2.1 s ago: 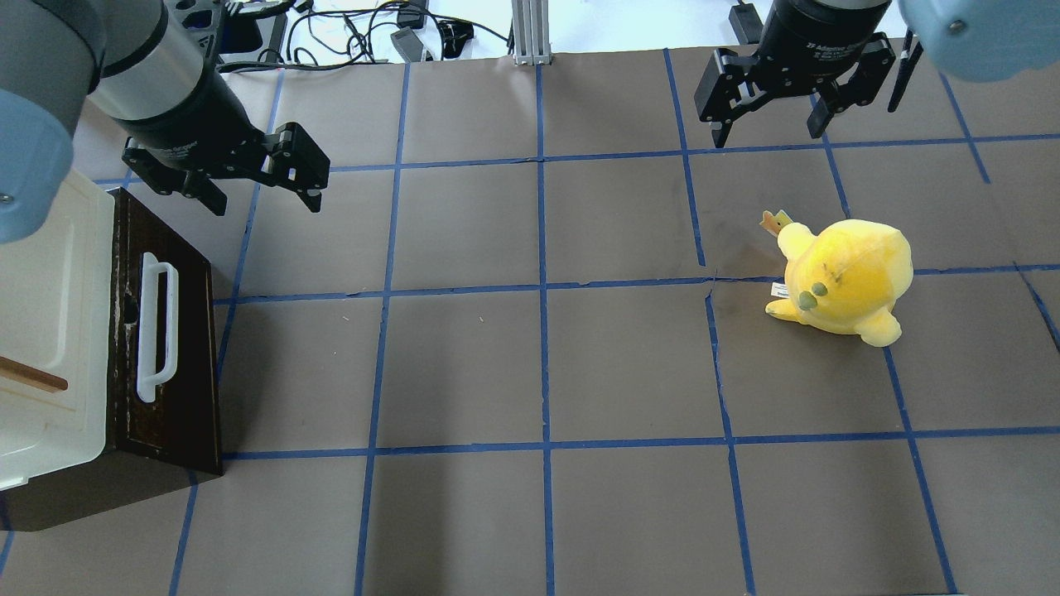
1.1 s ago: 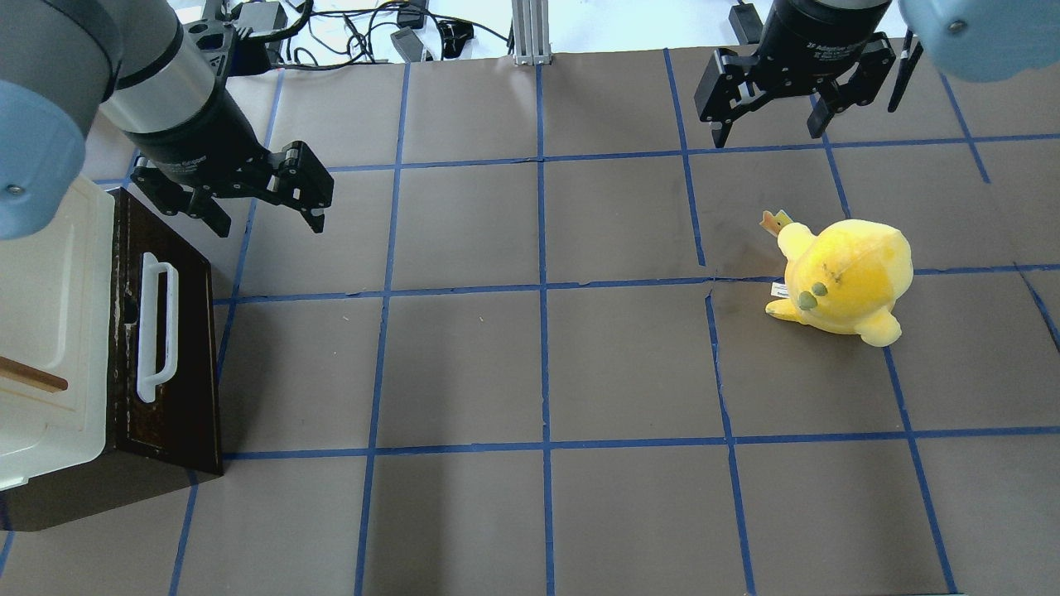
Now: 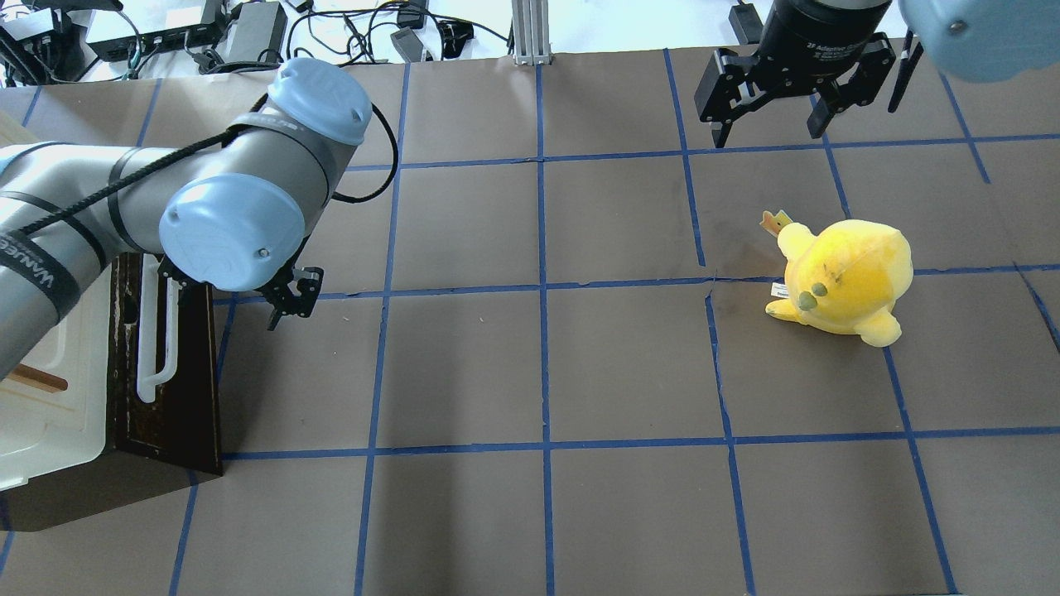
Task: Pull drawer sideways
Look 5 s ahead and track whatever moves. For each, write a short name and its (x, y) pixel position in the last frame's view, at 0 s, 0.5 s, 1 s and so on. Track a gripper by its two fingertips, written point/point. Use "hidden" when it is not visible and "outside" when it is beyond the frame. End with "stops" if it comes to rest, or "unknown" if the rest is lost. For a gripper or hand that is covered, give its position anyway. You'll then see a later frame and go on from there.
dark wooden drawer with white handle: (99, 334) (99, 334) (99, 334) (99, 334) (99, 334) (100, 334) (103, 334) (106, 333) (111, 332) (119, 332) (127, 331)
robot's left gripper: (188, 300)/(268, 320) (162, 314)/(230, 344) (158, 294)/(213, 334) (150, 290)/(200, 333) (140, 289)/(187, 329) (149, 306)/(168, 321) (153, 308)/(167, 319) (159, 305)/(172, 317) (168, 303)/(181, 315) (174, 302)/(187, 314) (187, 301)/(199, 313)

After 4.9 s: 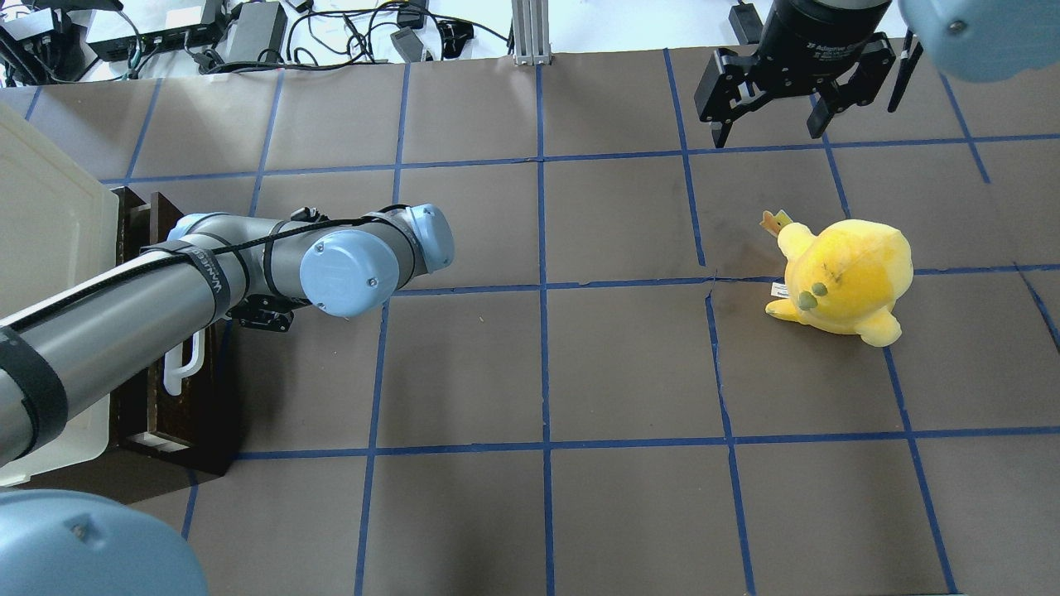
dark wooden drawer with white handle: (124, 331) (133, 330) (139, 329) (139, 329) (139, 330) (139, 331) (140, 331) (141, 329) (142, 328) (150, 327) (159, 326)
robot's left gripper: (182, 301)/(194, 314) (197, 297)/(209, 310) (201, 296)/(212, 309) (201, 296)/(213, 308) (197, 290)/(215, 310) (191, 273)/(234, 321) (179, 284)/(213, 319) (187, 299)/(200, 311) (194, 295)/(207, 308) (210, 293)/(222, 306) (219, 292)/(231, 304)

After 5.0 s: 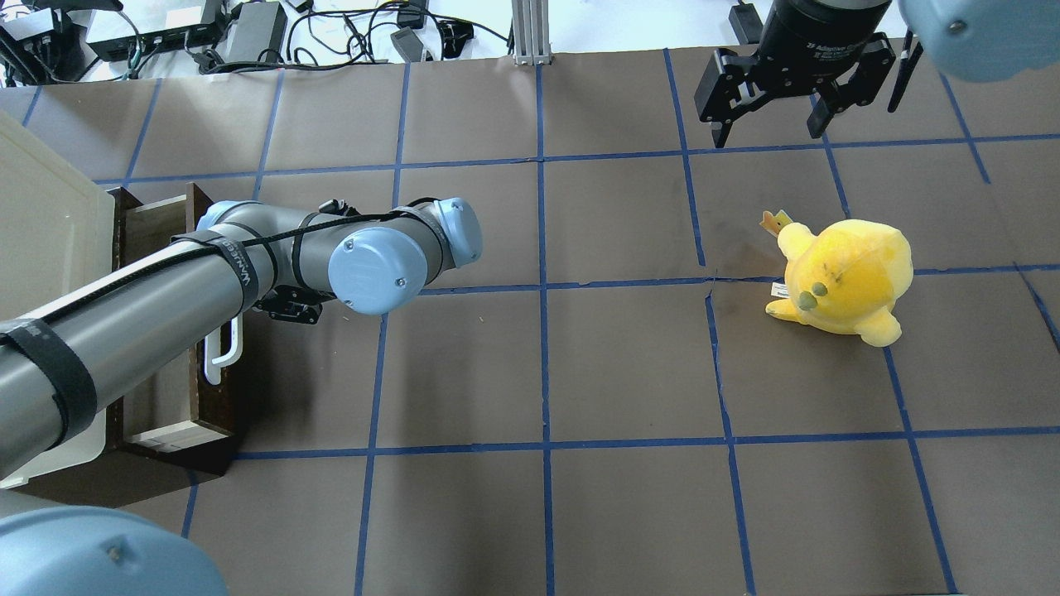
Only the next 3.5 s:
dark wooden drawer with white handle: (159, 326) (166, 325) (174, 325) stops
robot's left gripper: (219, 292)/(231, 304) (227, 290)/(239, 303) (233, 287)/(246, 302) (233, 269)/(278, 312) (273, 255)/(339, 294) (305, 264)/(387, 285) (296, 255)/(383, 259) (237, 240)/(327, 240)

